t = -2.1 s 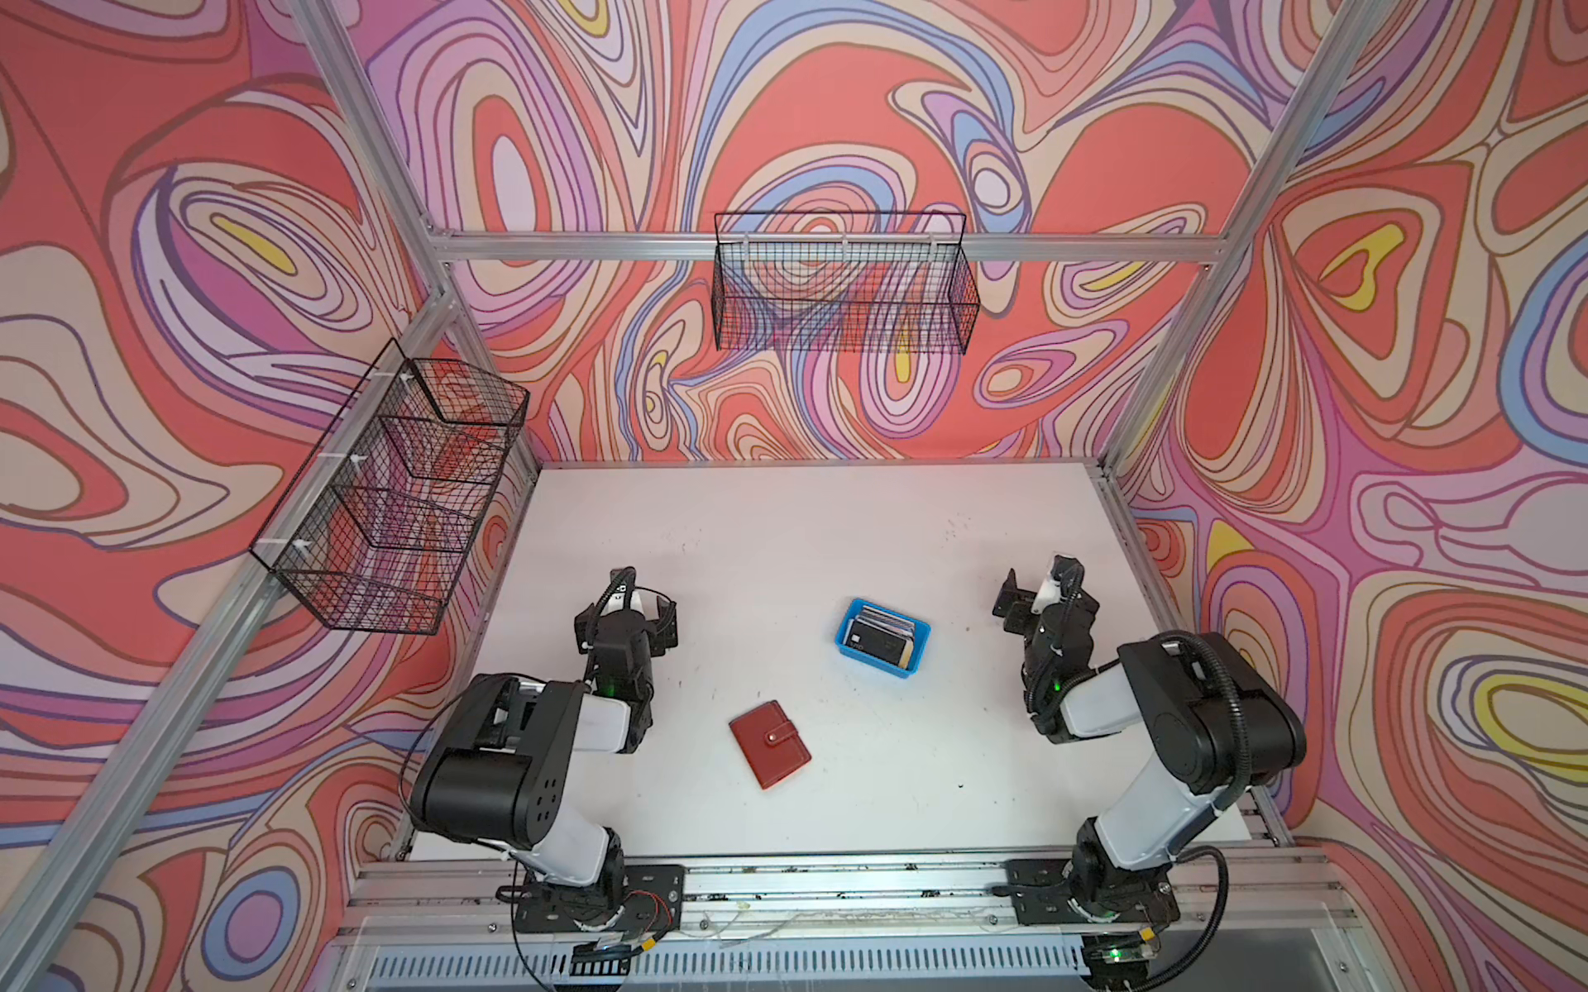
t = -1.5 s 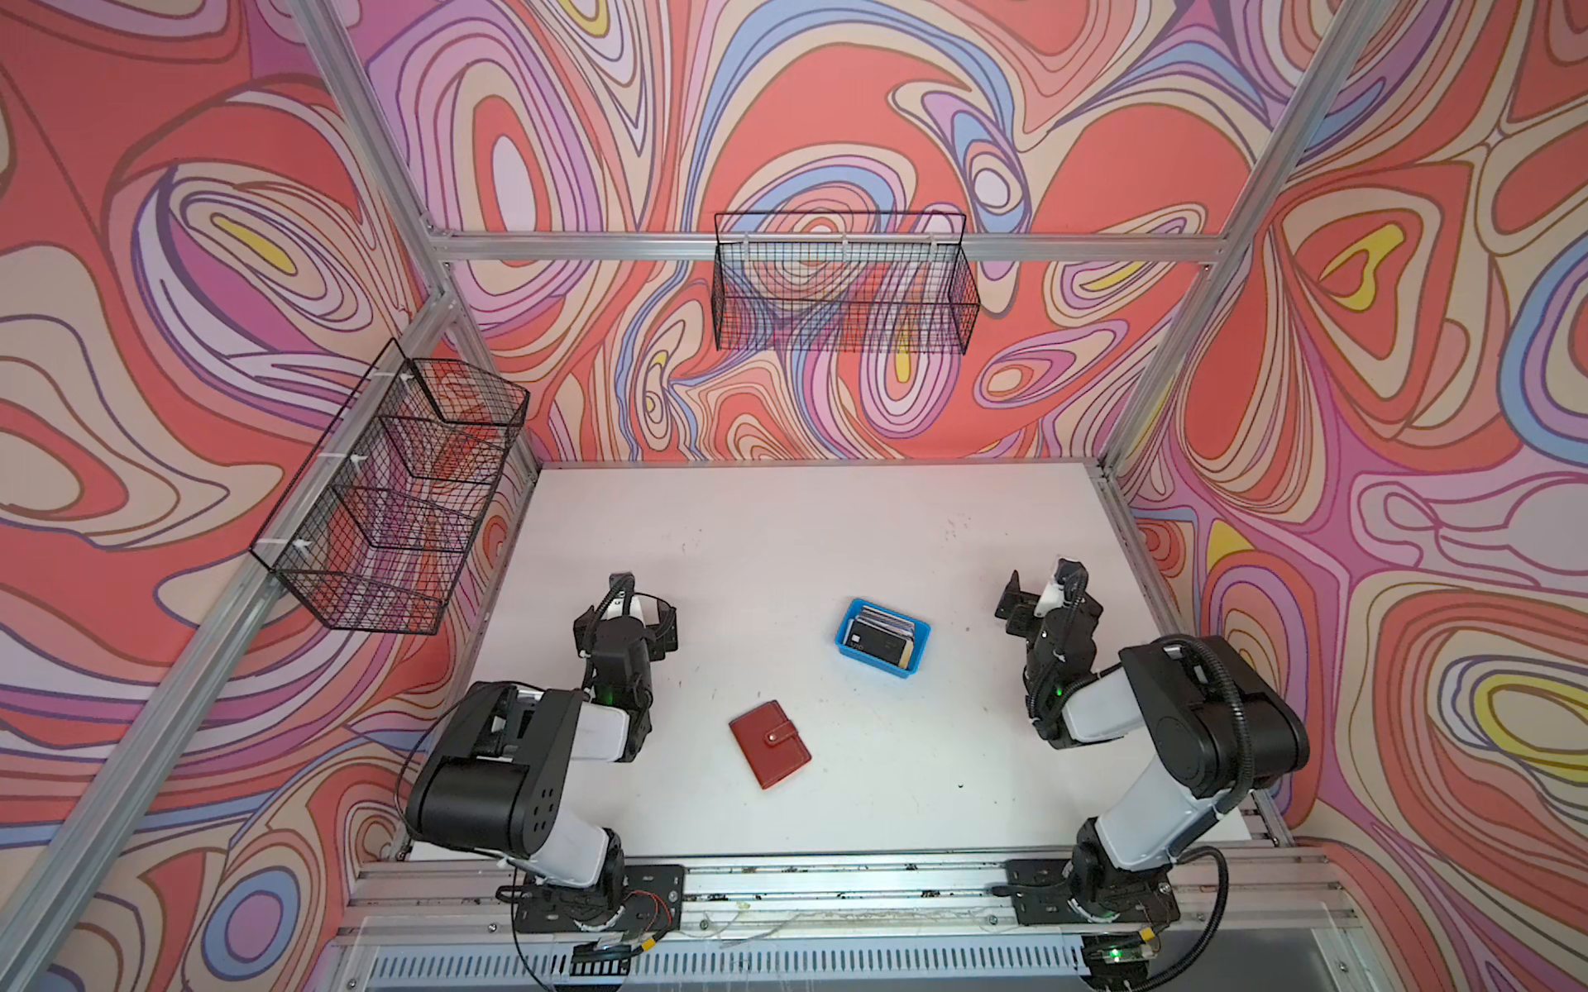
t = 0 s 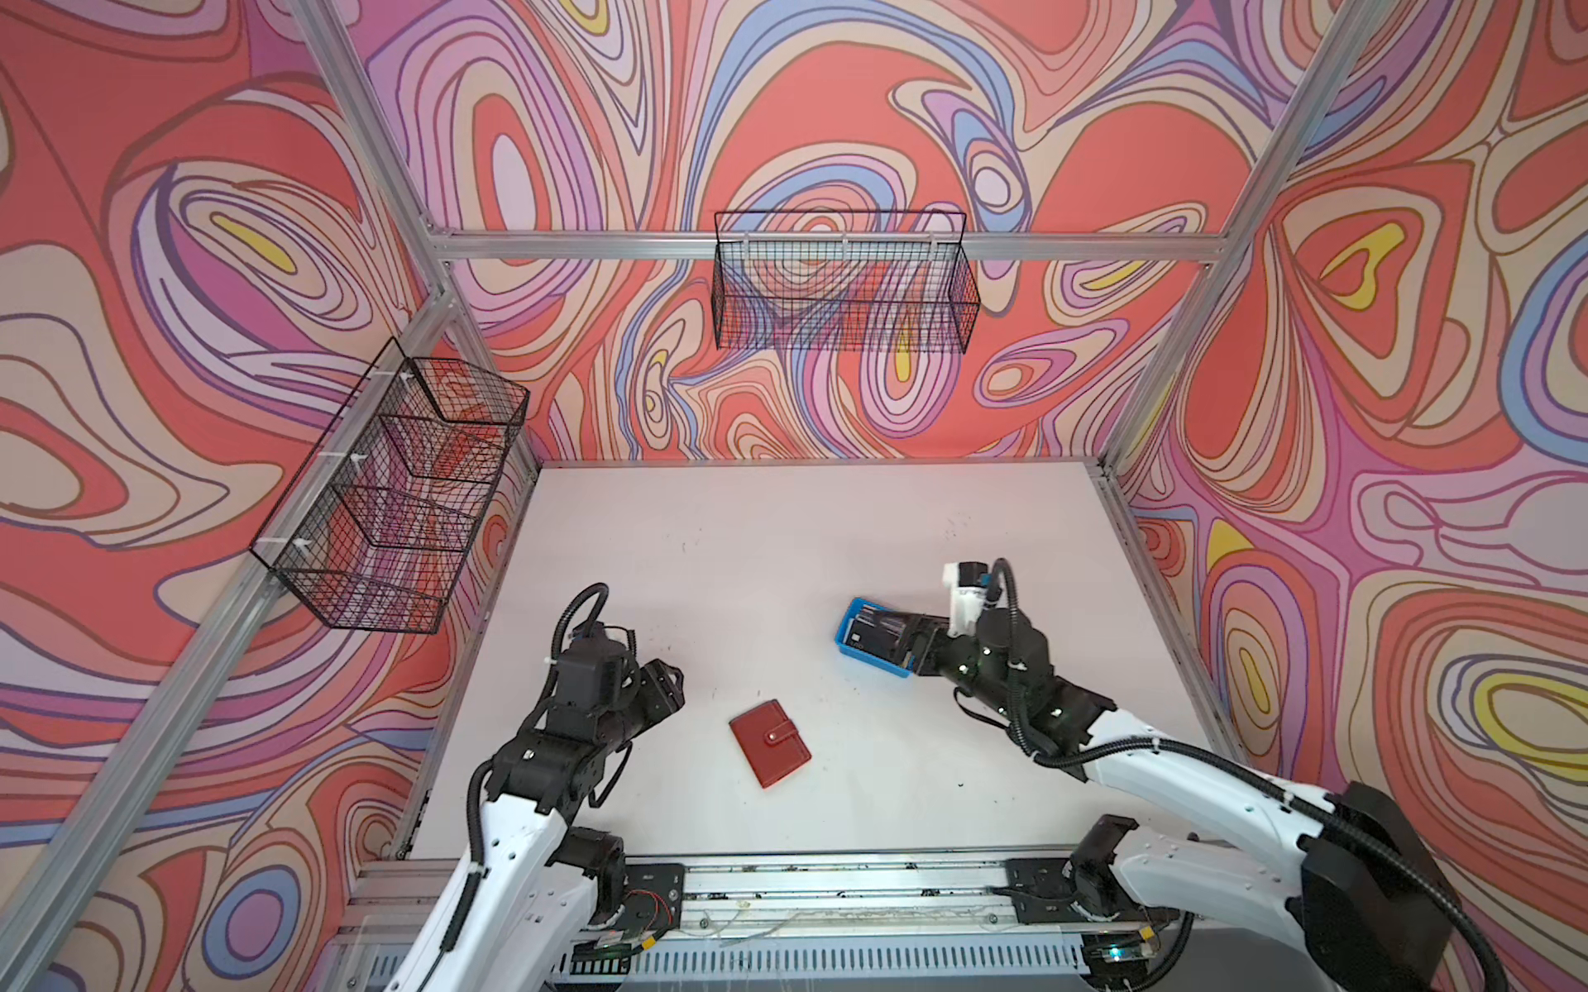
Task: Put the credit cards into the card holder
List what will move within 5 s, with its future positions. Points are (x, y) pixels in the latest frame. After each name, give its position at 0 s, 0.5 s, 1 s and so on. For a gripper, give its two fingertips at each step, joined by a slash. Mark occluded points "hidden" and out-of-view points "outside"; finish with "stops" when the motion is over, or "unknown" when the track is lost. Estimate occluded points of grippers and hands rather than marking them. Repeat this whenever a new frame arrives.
robot's left gripper: (652, 694)/(682, 675) (697, 734)/(711, 726) (716, 746)/(729, 737) (736, 751)/(746, 745) (750, 738)/(756, 735) (754, 730)/(758, 727) (743, 732)/(761, 723) (730, 738)/(750, 727) (746, 741)/(762, 732) (767, 730)/(774, 725) (764, 733)/(771, 729)
robot's right gripper: (873, 615)/(910, 620) (766, 700)/(801, 691) (773, 739)/(810, 728) (773, 752)/(810, 740) (771, 744)/(798, 737) (792, 741)/(798, 740) (802, 738)/(802, 738) (799, 736)/(809, 737) (783, 735)/(804, 737) stops

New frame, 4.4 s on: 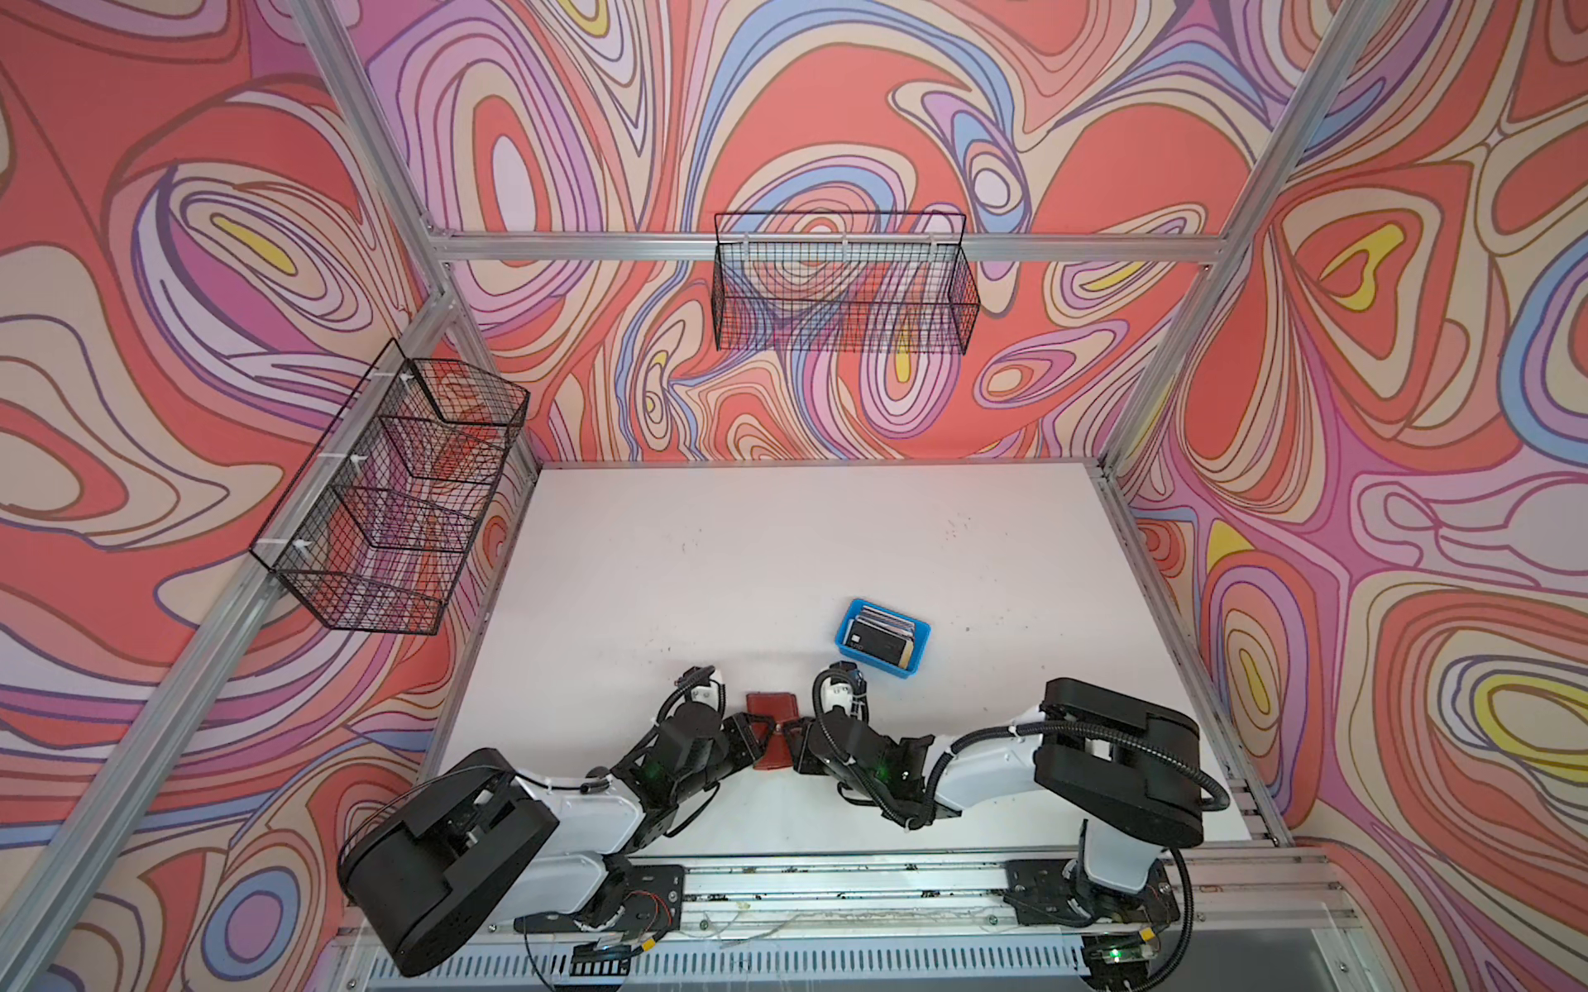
red card holder: (772, 729) (769, 730) (768, 720) (773, 671) stops
robot's left gripper: (766, 729)/(775, 724) (764, 732)/(774, 727) (761, 730)/(762, 730) (769, 657)/(770, 657) stops
robot's right gripper: (784, 729)/(797, 731) (786, 731)/(794, 733) (784, 728)/(804, 730) (784, 663)/(805, 656) (782, 667)/(796, 661) (784, 663)/(784, 663) (836, 657)/(836, 657) (843, 666)/(860, 664) (823, 697)/(834, 694) (809, 700)/(816, 697) (811, 695)/(818, 693)

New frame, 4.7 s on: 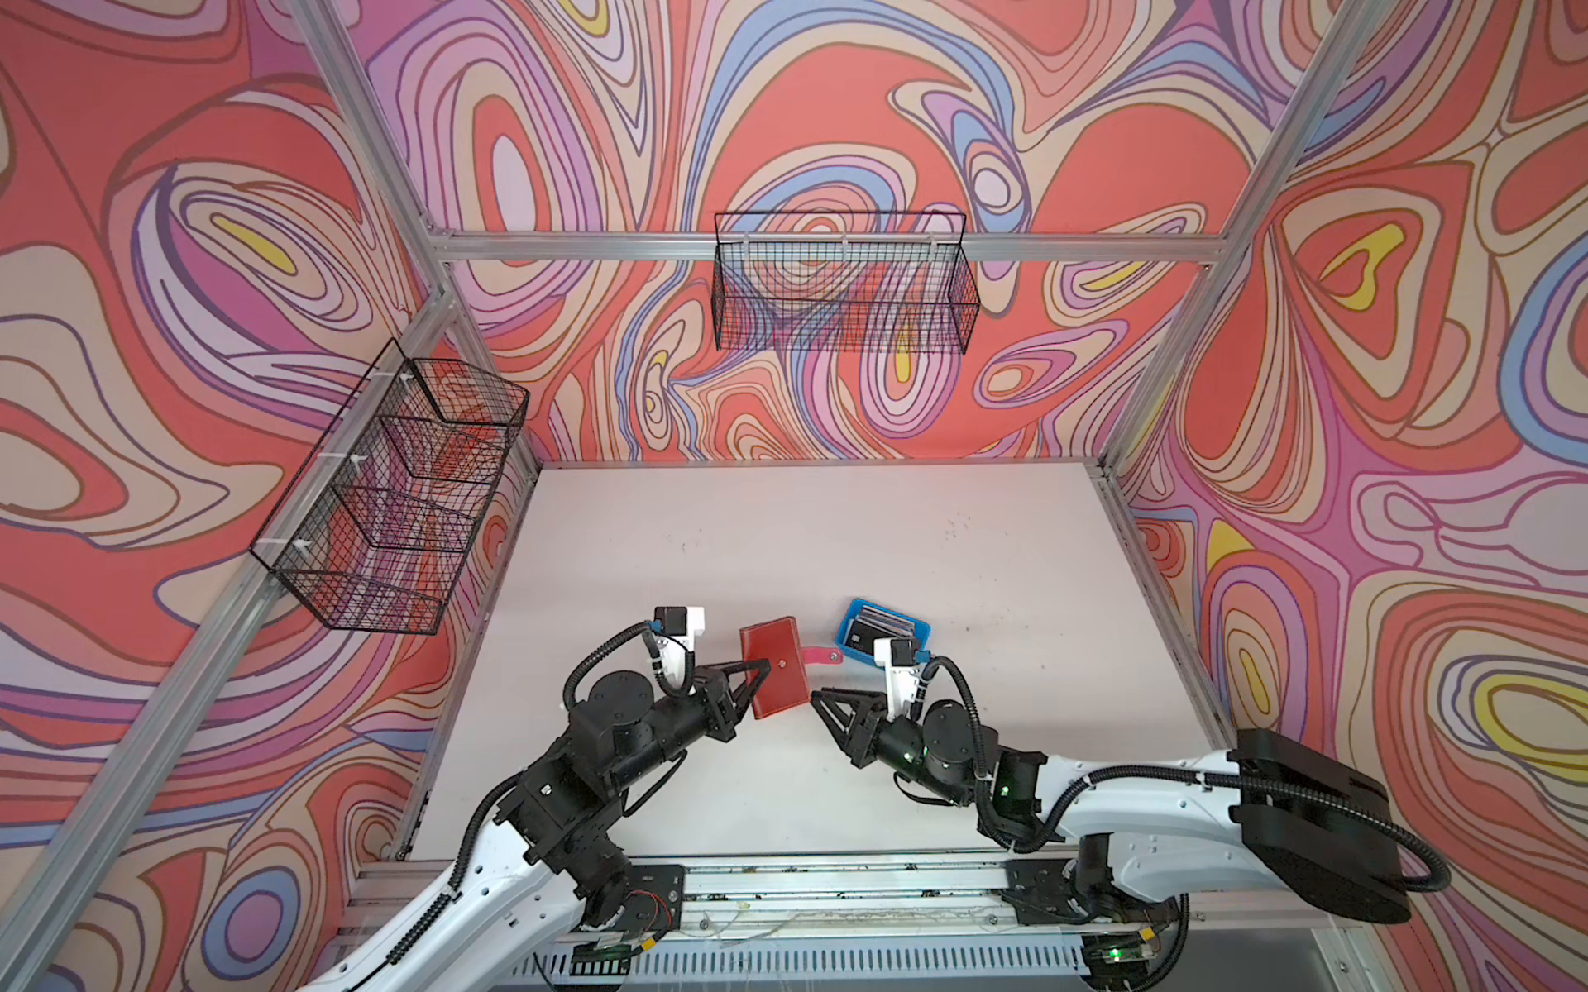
red card holder: (774, 667) (774, 667) (772, 667) (779, 669) (781, 672) (779, 677) (777, 681) (769, 686) (775, 687) (778, 690) (775, 701)
robot's left gripper: (766, 664)/(766, 664) (767, 664)/(767, 664) (765, 666)/(765, 666) (766, 666)/(766, 666) (781, 669)/(782, 669) (763, 669)/(784, 675) (742, 661)/(787, 664) (741, 675)/(793, 681) (749, 676)/(778, 678) (741, 686)/(756, 687) (740, 697)/(748, 696)
robot's right gripper: (812, 696)/(820, 694) (810, 696)/(817, 694) (805, 698)/(812, 695) (801, 696)/(817, 689) (798, 694)/(810, 687) (808, 688)/(808, 688) (793, 694)/(793, 694) (776, 706)/(776, 706) (791, 709)/(791, 709) (806, 707)/(806, 707) (809, 715)/(809, 715)

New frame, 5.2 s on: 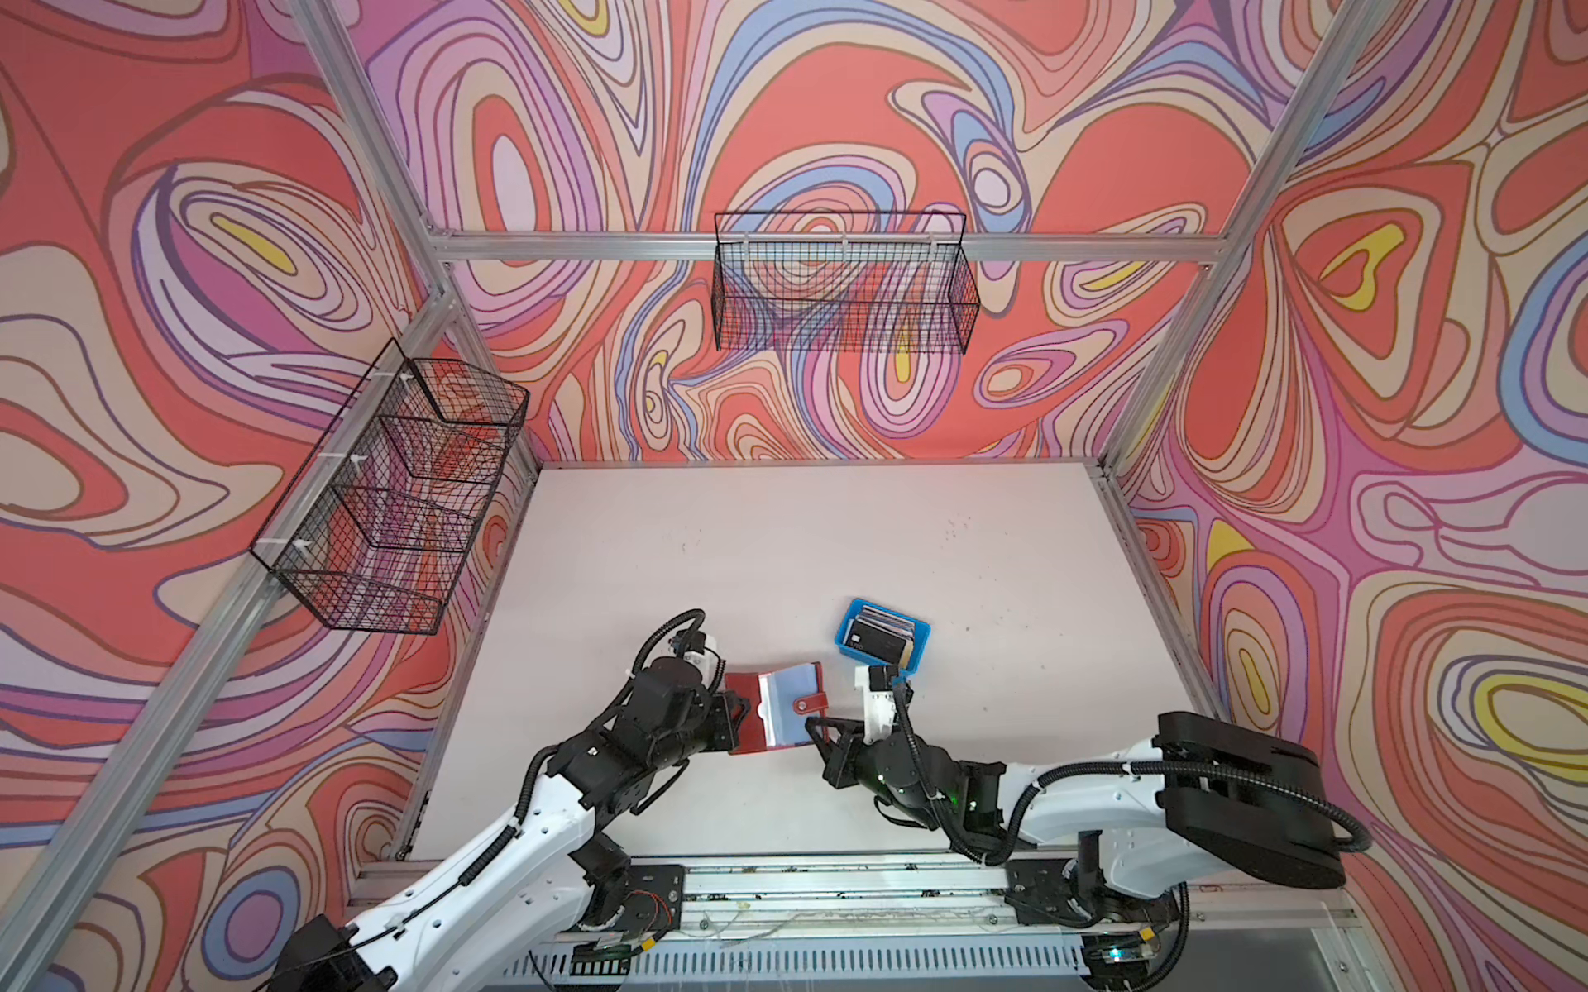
robot's left gripper: (746, 705)/(746, 705) (738, 722)/(738, 722) stops

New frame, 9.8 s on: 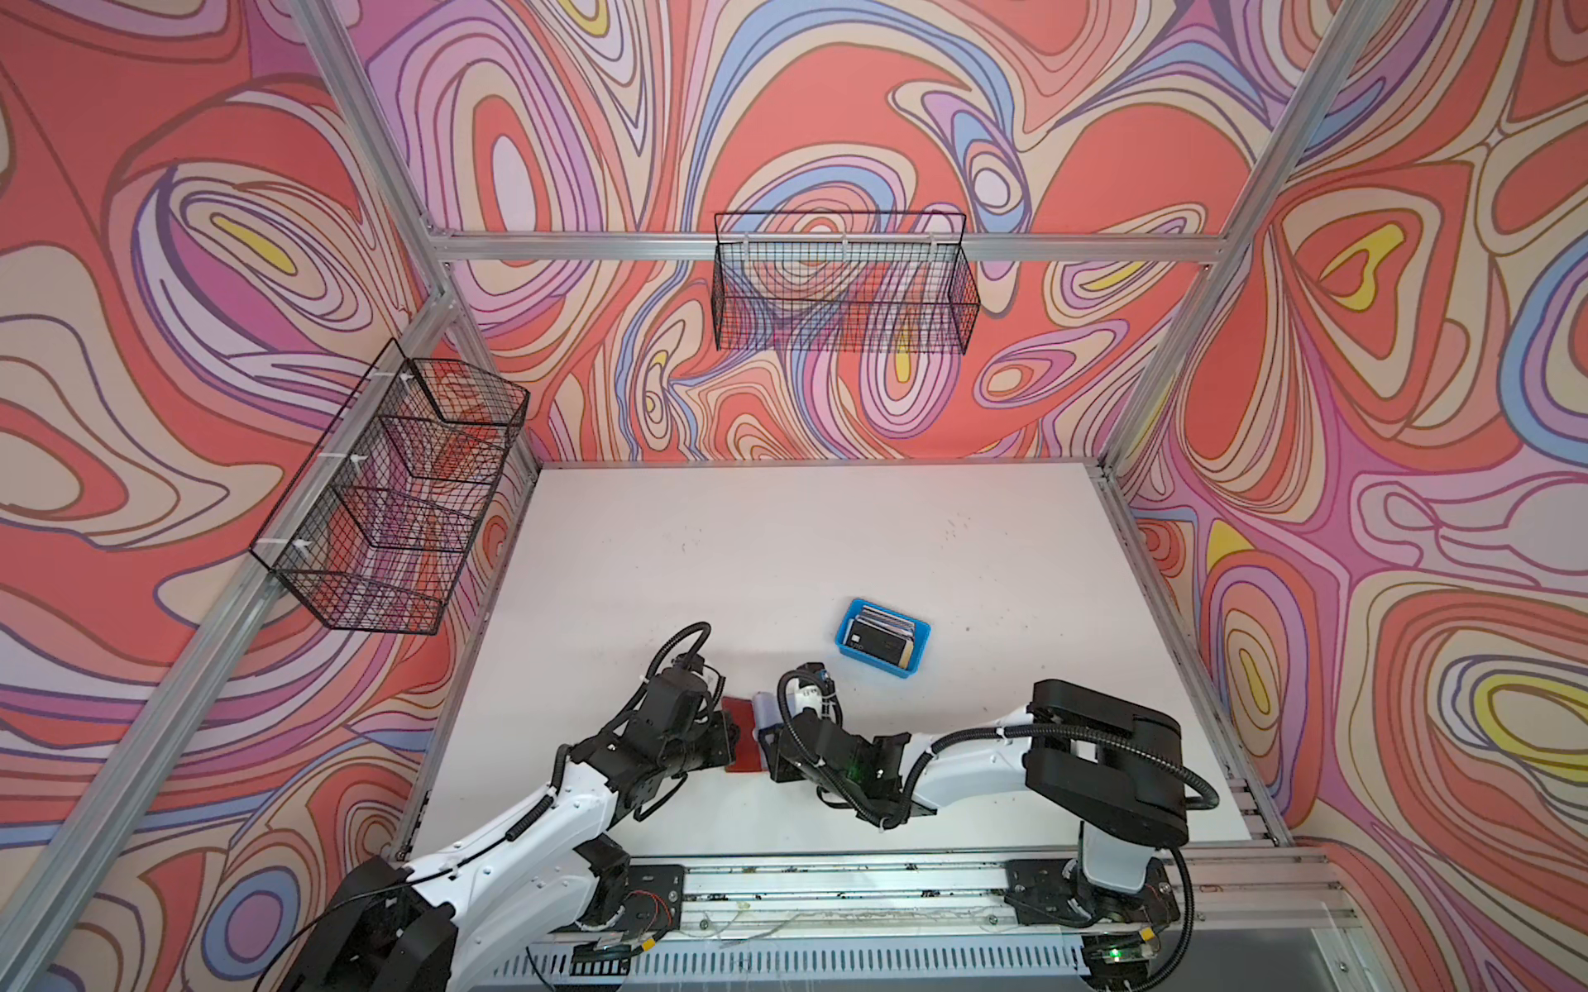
robot's right gripper: (759, 736)/(777, 735) (752, 741)/(769, 740) (757, 733)/(774, 733) (774, 718)/(792, 719) (789, 728)/(808, 729) (792, 732)/(811, 733) (792, 729)/(811, 729) (783, 731)/(801, 731) (788, 729)/(806, 730) (785, 732)/(802, 732) (773, 731)/(790, 731)

